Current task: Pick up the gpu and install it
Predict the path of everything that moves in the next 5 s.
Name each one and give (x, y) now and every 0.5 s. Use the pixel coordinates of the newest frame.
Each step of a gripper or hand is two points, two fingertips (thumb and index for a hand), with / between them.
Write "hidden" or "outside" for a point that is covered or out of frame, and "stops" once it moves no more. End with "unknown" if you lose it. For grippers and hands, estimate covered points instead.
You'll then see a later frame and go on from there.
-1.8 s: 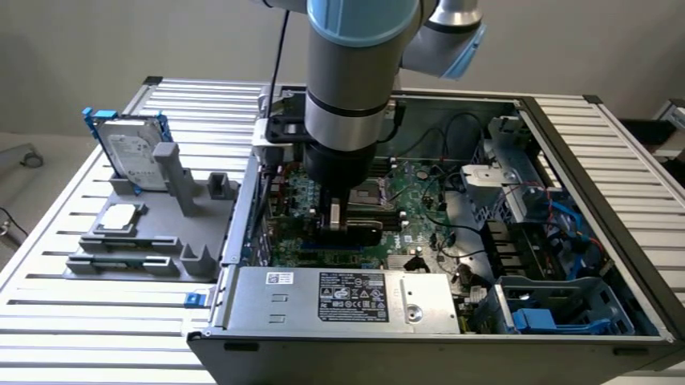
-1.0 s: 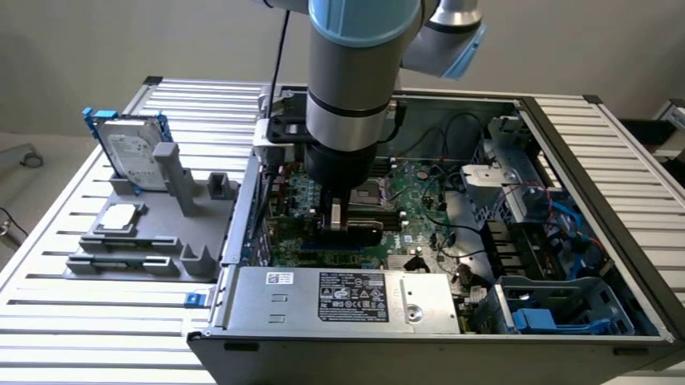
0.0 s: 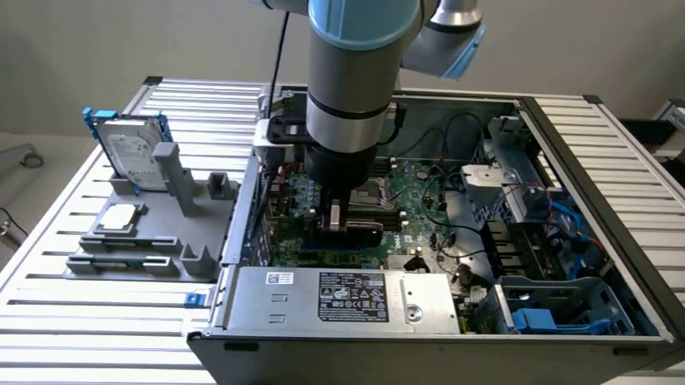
gripper: (329, 224)/(329, 234) (329, 224)/(329, 234) (329, 224)/(328, 234) (328, 224)/(328, 234) (328, 224)/(328, 234) (329, 222)/(328, 236) (329, 214)/(328, 240) (329, 204)/(329, 233) (329, 197)/(329, 226) (330, 198)/(329, 219) (330, 205)/(329, 212)

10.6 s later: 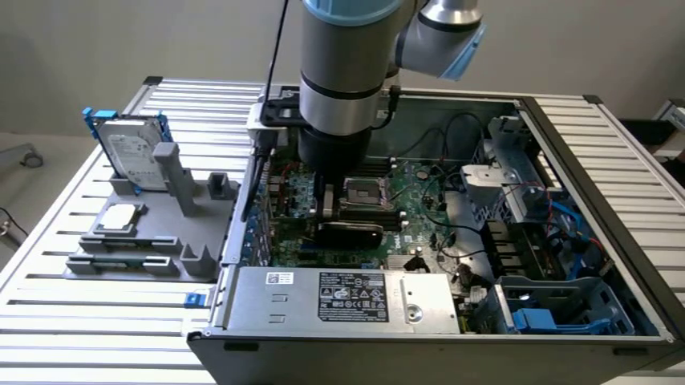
gripper: (324, 218)/(324, 219) (324, 216)/(324, 216) (323, 211)/(323, 211) (316, 210)/(316, 211) (305, 209)/(305, 209) (299, 207)/(299, 208) (297, 203)/(297, 204) (290, 203)/(290, 204) (285, 205)/(285, 205) (282, 205)/(282, 205) (277, 204)/(277, 205)

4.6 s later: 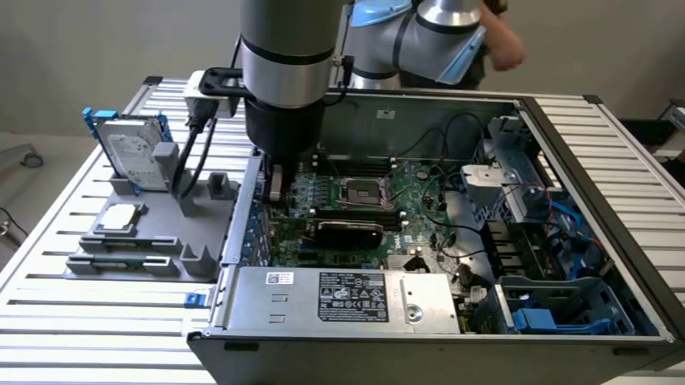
hand on the left: outside outside outside outside (542, 80)/(549, 88) (539, 77)/(546, 84) (534, 72)/(541, 79) (531, 63)/(537, 70) (528, 54)/(533, 61) (526, 45)/(530, 52) (529, 42)/(533, 49)

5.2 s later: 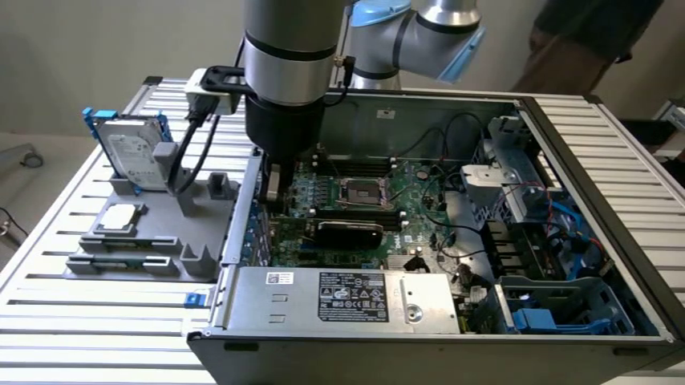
hand on the left: (530, 42)/(534, 49) outside outside outside (481, 74)/(490, 81) (483, 75)/(492, 82) (485, 75)/(495, 83) (488, 76)/(497, 83) (488, 73)/(497, 80) (496, 72)/(503, 79) (506, 73)/(513, 81)

